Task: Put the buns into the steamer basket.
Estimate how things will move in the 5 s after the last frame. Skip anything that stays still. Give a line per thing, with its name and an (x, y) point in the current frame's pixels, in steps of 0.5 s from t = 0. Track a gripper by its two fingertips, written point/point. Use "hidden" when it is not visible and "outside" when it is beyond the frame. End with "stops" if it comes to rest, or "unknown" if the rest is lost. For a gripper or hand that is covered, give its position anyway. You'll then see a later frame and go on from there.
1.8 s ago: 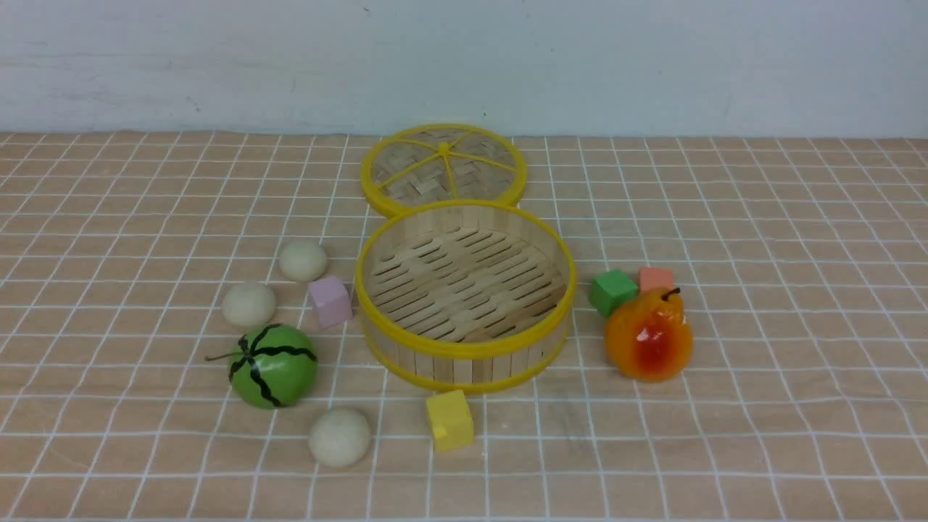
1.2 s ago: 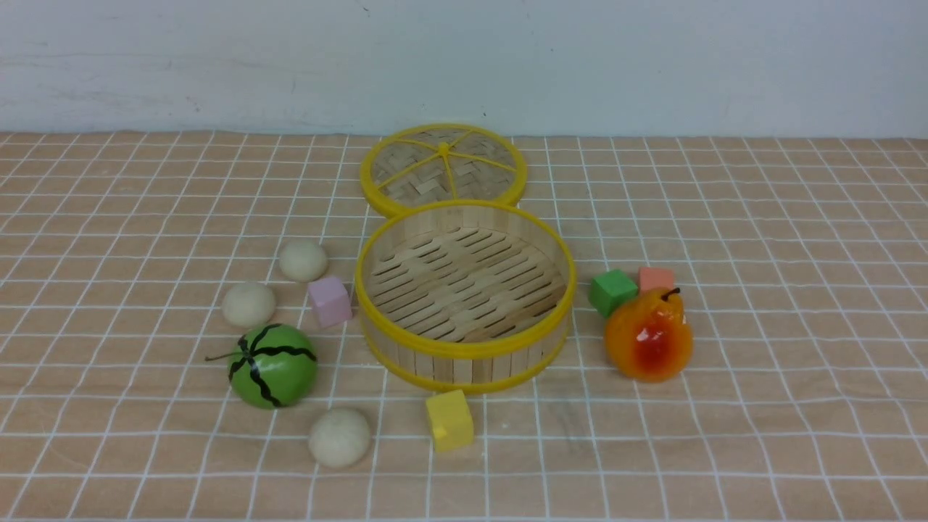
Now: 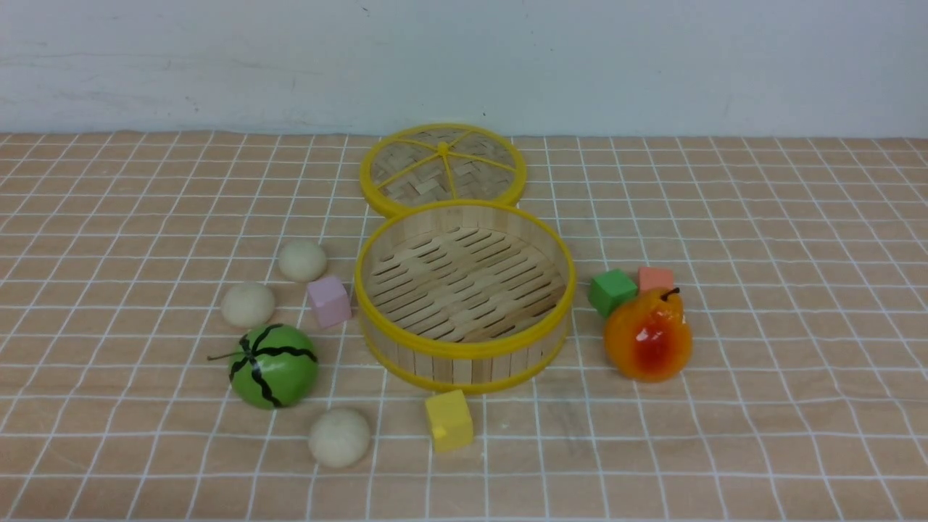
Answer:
white bun: (248, 304) (248, 304) (248, 304) (248, 304) (248, 304) (248, 304) (248, 304) (249, 304) (327, 302) (424, 298) (441, 299)
robot's left gripper: outside outside outside/(3, 275) (158, 298)/(168, 293) (215, 266)/(234, 260) (235, 281)/(256, 277) (239, 291)/(263, 288) (266, 294)/(266, 294) (298, 143)/(298, 143) (455, 262)/(458, 262) (431, 285)/(472, 279)

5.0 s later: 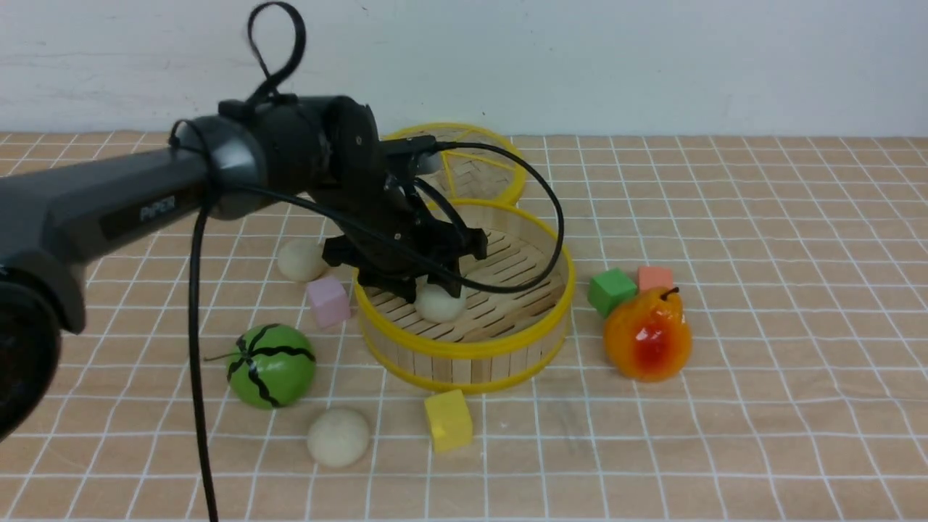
white bun: (339, 436) (339, 436) (339, 436) (339, 436) (339, 436) (444, 303) (503, 281) (515, 286) (518, 289) stops
robot's left gripper: (431, 285)/(472, 279) (346, 208)/(409, 203) (313, 406)/(370, 407) (335, 405)/(371, 406) (341, 418)/(363, 418) (430, 289)/(430, 289) (513, 246)/(514, 245) (511, 280)/(532, 276) (451, 167)/(500, 169) (276, 112)/(321, 106) (289, 226)/(321, 222)

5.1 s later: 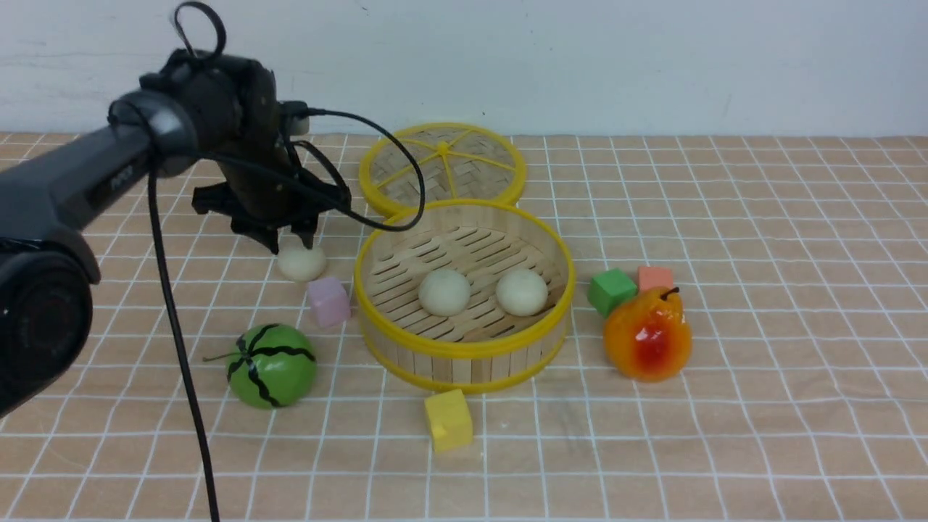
white bun: (302, 260) (302, 261) (380, 197) (407, 237) (419, 249) stops
robot's left gripper: (290, 236)/(322, 232) (312, 246)/(313, 246) (382, 175)/(382, 175) (424, 232)/(437, 230) (398, 181)/(447, 171) outside (43, 350)/(43, 350) (32, 512)/(32, 512) (32, 506)/(32, 506) outside outside

